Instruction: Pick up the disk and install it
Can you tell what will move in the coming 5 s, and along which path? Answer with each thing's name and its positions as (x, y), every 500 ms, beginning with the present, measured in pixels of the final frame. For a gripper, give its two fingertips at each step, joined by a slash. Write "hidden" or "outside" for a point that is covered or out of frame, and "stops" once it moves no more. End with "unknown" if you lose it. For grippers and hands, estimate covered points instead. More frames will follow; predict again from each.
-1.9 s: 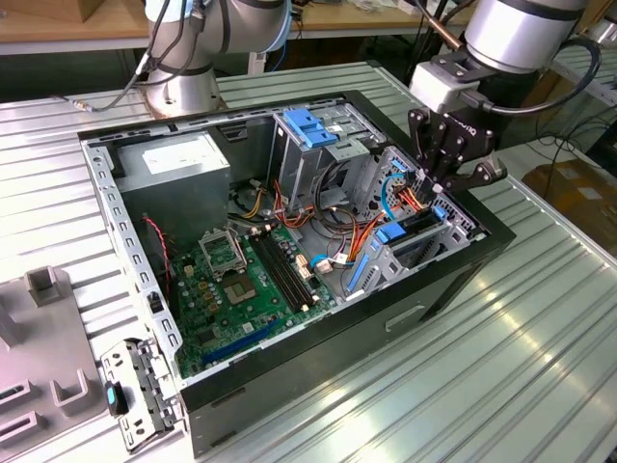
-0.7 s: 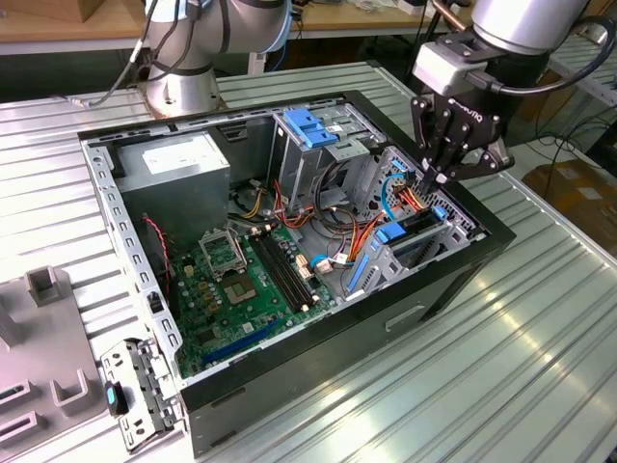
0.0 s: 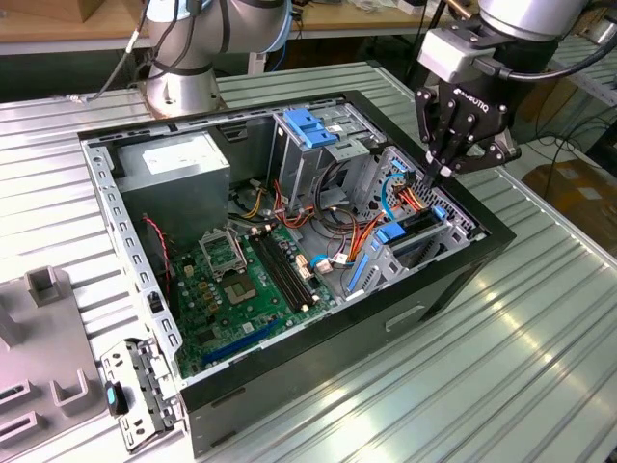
gripper: (433, 181)/(434, 181) (435, 179)/(436, 179) (434, 177)/(434, 177) (415, 166)/(415, 167) (410, 163)/(410, 163) (410, 163)/(410, 163) (410, 163)/(410, 163) (410, 165)/(410, 165) stops

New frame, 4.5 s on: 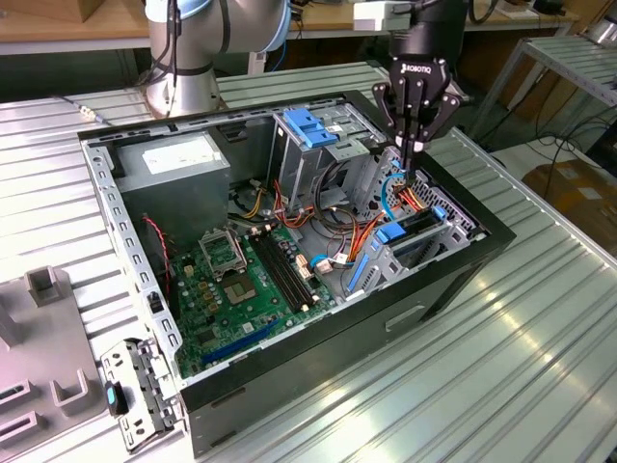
gripper: (410, 167)/(415, 168) (408, 166)/(413, 168) (405, 167)/(414, 170) (405, 170)/(414, 173) (405, 173)/(413, 176) (408, 175)/(411, 177) (410, 180)/(413, 182) (415, 188)/(419, 189) (417, 194)/(421, 196) (418, 198)/(421, 200) (417, 201)/(421, 203)

